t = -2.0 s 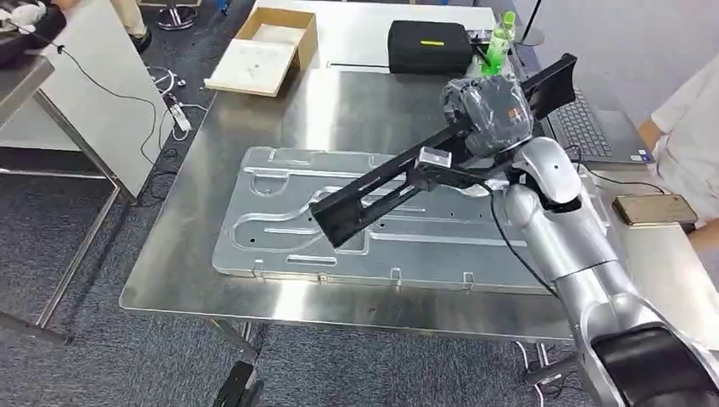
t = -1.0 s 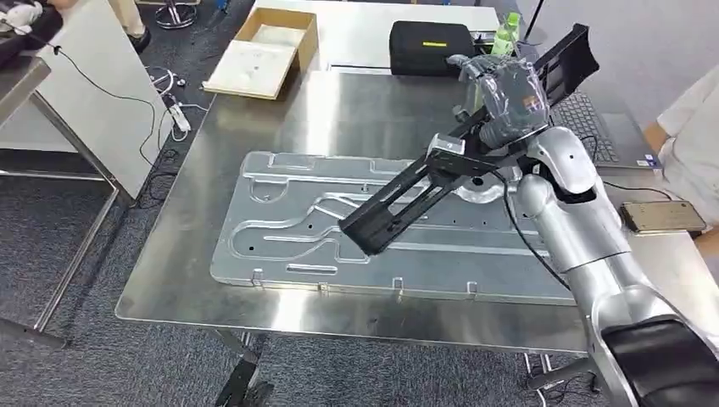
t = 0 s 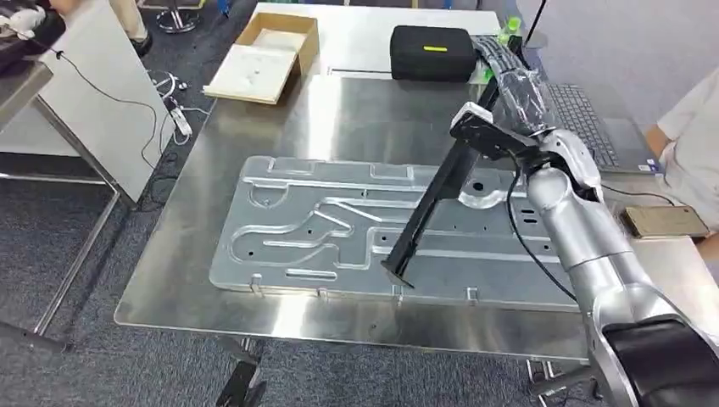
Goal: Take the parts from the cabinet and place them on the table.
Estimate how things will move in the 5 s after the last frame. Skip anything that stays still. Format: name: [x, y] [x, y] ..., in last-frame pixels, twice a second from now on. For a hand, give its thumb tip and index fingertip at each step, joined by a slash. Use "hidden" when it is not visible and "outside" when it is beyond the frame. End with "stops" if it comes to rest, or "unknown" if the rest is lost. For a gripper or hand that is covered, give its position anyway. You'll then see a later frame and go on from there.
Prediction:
black metal bracket: [457, 163] [427, 172] [396, 182] [380, 187] [385, 188] [432, 186] [473, 195] [535, 222] [573, 250] [615, 295] [657, 343]
right robot hand: [467, 117]/[470, 39] [463, 106]/[481, 31] [459, 95]/[493, 23] [424, 144]/[451, 55] [379, 219]/[386, 105] [372, 238]/[379, 117] [371, 244]/[379, 123] [369, 244]/[377, 120] [362, 233]/[366, 107] [350, 233]/[352, 114] [343, 236]/[345, 120]

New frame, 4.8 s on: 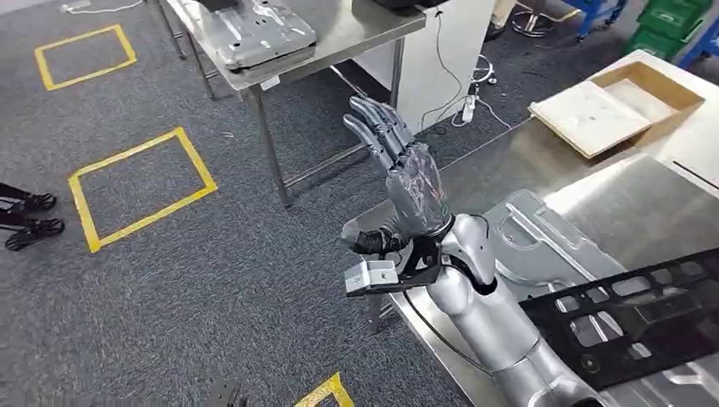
black metal bracket: [640, 322] [681, 376] [677, 400] hidden hidden hidden hidden hidden hidden hidden hidden
right robot hand: [343, 234]/[344, 118] [344, 239]/[347, 123] [346, 243]/[351, 128] [347, 239]/[351, 124] [347, 236]/[351, 120] [345, 238]/[348, 122] [347, 238]/[352, 124] [348, 240]/[353, 126] [349, 241]/[353, 128] stops

